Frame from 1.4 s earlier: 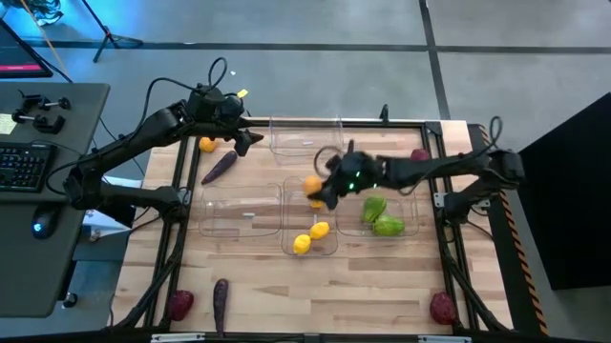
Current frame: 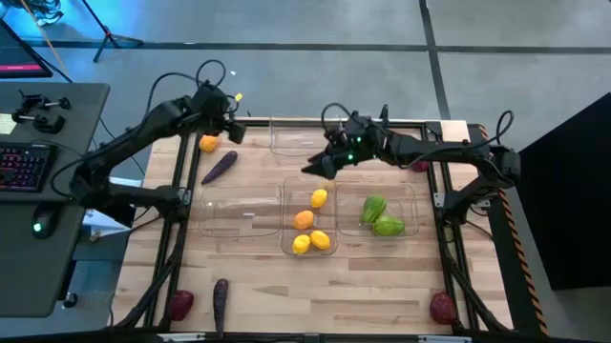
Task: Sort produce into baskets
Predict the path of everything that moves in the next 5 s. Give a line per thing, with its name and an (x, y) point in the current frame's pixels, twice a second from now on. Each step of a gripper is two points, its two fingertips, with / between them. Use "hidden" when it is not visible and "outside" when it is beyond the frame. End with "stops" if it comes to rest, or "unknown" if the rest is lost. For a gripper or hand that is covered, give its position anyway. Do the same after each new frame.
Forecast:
orange mango: (208, 143) (208, 143) (208, 143) (208, 142) (212, 135) (220, 124) (228, 112) (285, 152) (315, 190) (316, 193) (317, 223)
robot's left gripper: (225, 124)/(239, 130) (208, 134)/(223, 139) (207, 136)/(221, 141) (205, 139)/(219, 145) (205, 144)/(219, 151) (210, 139)/(220, 143) (219, 123)/(231, 126) (284, 156)/(292, 164) (312, 193)/(318, 201) (312, 199)/(317, 209) (306, 204)/(309, 221)
robot's right gripper: (302, 171)/(308, 162) (305, 164)/(312, 155) (309, 165)/(319, 155) (311, 167)/(321, 157) (312, 169)/(321, 158) (313, 166)/(324, 155) (314, 152)/(328, 143) (318, 131)/(332, 122) (350, 127)/(363, 115) (343, 153)/(353, 138) (343, 168)/(353, 154)

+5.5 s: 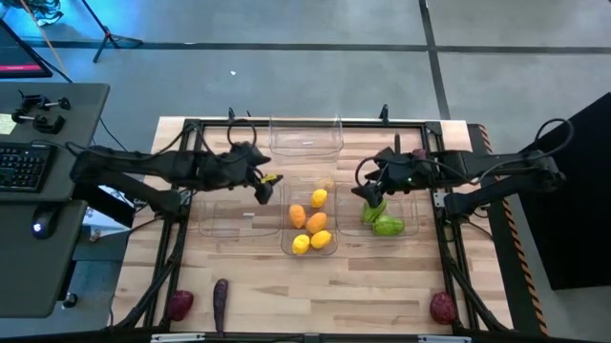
purple eggplant: (221, 167) (221, 167) (221, 167) (221, 167) (221, 167) (221, 167) (223, 165) (230, 162) (238, 168) (230, 196) (233, 196)
robot's left gripper: (271, 160)/(283, 175) (255, 154)/(270, 163) (225, 139)/(240, 148) (223, 151)/(236, 162) (224, 154)/(236, 164) (222, 161)/(234, 171) (226, 164)/(234, 171) (236, 138)/(242, 141) (248, 167)/(252, 171) (233, 197)/(237, 202) (236, 190)/(242, 198)
robot's right gripper: (352, 189)/(365, 177) (351, 194)/(364, 181) (351, 187)/(365, 177) (351, 180)/(367, 173) (342, 189)/(358, 182) (343, 188)/(358, 180) (344, 188)/(358, 180) (346, 180)/(360, 169) stops

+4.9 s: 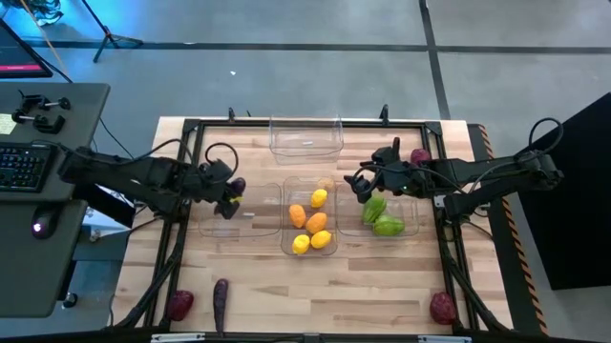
purple eggplant: (231, 192) (239, 208) (248, 225) stops
robot's left gripper: (236, 188)/(241, 195) (237, 197)/(244, 209) (228, 232)/(238, 244) (202, 279)/(216, 287) (204, 289)/(221, 292) (210, 292)/(226, 294) (212, 290)/(228, 291) (211, 293)/(227, 294) (212, 295)/(228, 297) (213, 296)/(228, 298) (218, 296)/(228, 299)

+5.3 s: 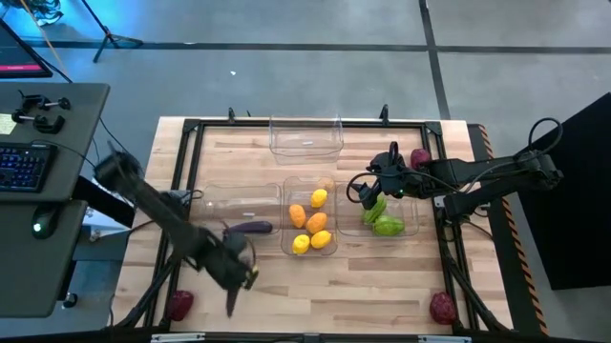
purple eggplant: (234, 289) (243, 207) (244, 201) (251, 205) (249, 200) stops
robot's left gripper: (237, 274)/(245, 278) (247, 201)/(252, 210) (249, 191)/(252, 202) (242, 187)/(248, 204) (235, 215)/(243, 229) (205, 261)/(213, 278) (185, 284)/(186, 305) (180, 288)/(180, 309) (184, 289)/(184, 314) (177, 291)/(182, 316) (176, 294)/(179, 319)
robot's right gripper: (352, 185)/(366, 169) (351, 184)/(366, 170) (351, 182)/(367, 172) (351, 184)/(366, 174) (351, 184)/(366, 174) (351, 185)/(366, 174) (348, 188)/(364, 176) (344, 197)/(359, 183) stops

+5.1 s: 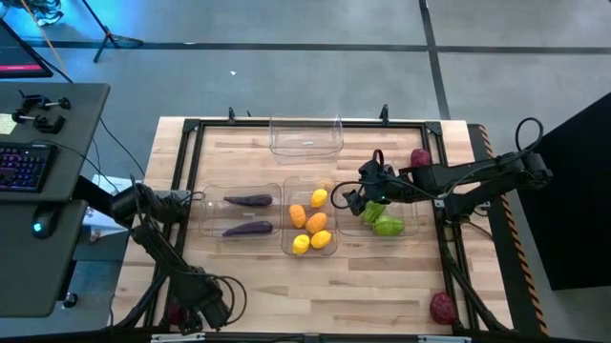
dark red sweet potato: (179, 309) (179, 310) hidden hidden (213, 275) (222, 273) hidden hidden hidden hidden hidden
robot's left gripper: (177, 294)/(179, 319) (186, 298)/(180, 323) (199, 292)/(190, 316) (211, 273)/(204, 297) (218, 250)/(218, 269) (211, 259)/(205, 279) (221, 262)/(209, 279) (225, 267)/(213, 283) (231, 270)/(221, 288) (233, 265)/(221, 283) (240, 261)/(227, 282)

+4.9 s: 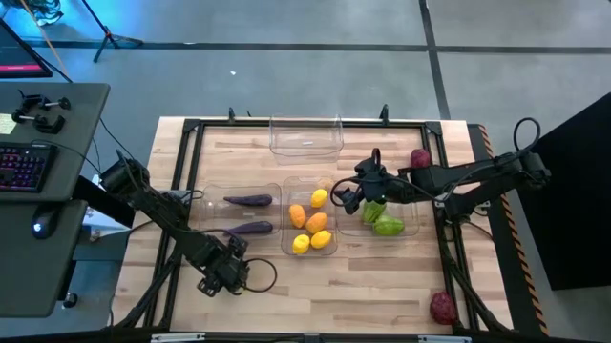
dark red sweet potato: hidden hidden hidden (287, 146) (297, 138) (304, 118) (310, 124) (316, 136) (319, 145) stops
robot's left gripper: (238, 260)/(225, 281) (241, 260)/(229, 280) (234, 262)/(225, 279) (273, 150)/(277, 171) (294, 141)/(304, 150) (300, 118)/(311, 126) (291, 116)/(305, 127) (277, 89)/(290, 104) (259, 87)/(273, 102) (262, 92)/(277, 104) (262, 92)/(277, 105)
robot's right gripper: (335, 192)/(349, 180) (335, 192)/(350, 180) (336, 193)/(350, 180) (332, 169)/(346, 155) (350, 155)/(367, 141) (358, 136)/(375, 121) (363, 125)/(382, 117) (406, 142)/(428, 143) (415, 154)/(436, 157) (411, 154)/(431, 158) (410, 163)/(430, 165)

